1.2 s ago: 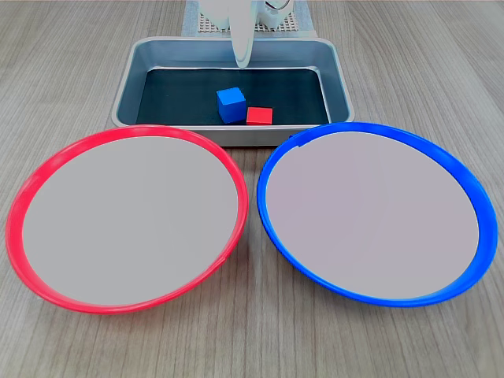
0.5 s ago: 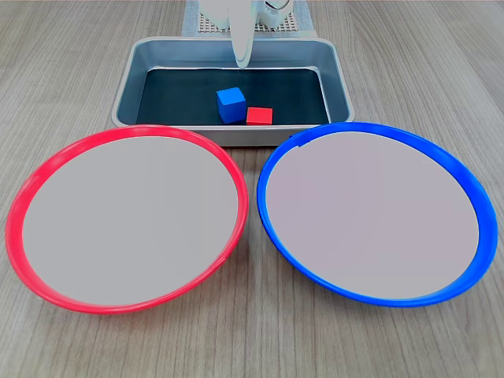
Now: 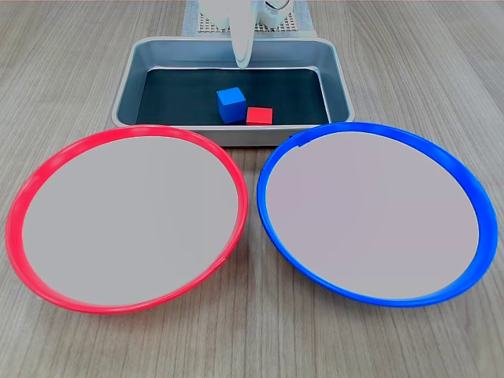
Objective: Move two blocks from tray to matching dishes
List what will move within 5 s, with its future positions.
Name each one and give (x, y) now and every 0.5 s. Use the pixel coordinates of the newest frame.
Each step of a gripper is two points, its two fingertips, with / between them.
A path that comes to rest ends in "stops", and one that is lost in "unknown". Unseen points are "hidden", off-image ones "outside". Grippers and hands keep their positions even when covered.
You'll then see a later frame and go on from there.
blue cube: (232, 106) (232, 106) (232, 106) (285, 131) (352, 162) (373, 212) (369, 236) stops
red cube: (259, 121) (259, 121) (259, 121) (259, 121) (259, 121) (259, 121) (259, 121) (255, 118) (248, 112) (220, 52) (143, 235)
white robot gripper: (242, 65)/(243, 68) (231, 75)/(240, 86) (221, 85)/(238, 104) (270, 114)/(293, 137) (334, 147)/(364, 174) (321, 124)/(343, 135) (249, 104)/(287, 109) (223, 112)/(268, 118) (232, 120)/(263, 124) (202, 50)/(224, 65) (132, 200)/(134, 217)

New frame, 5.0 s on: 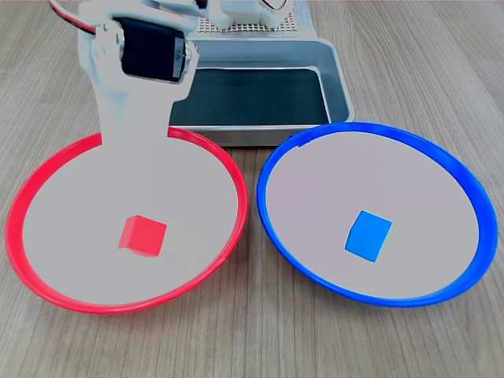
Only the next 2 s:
red cube: (143, 235) (138, 243) (134, 250) stops
white robot gripper: (132, 200)/(134, 217) (188, 123)/(188, 128) (233, 62)/(232, 58) (235, 66)/(235, 63) (235, 67)/(235, 64)

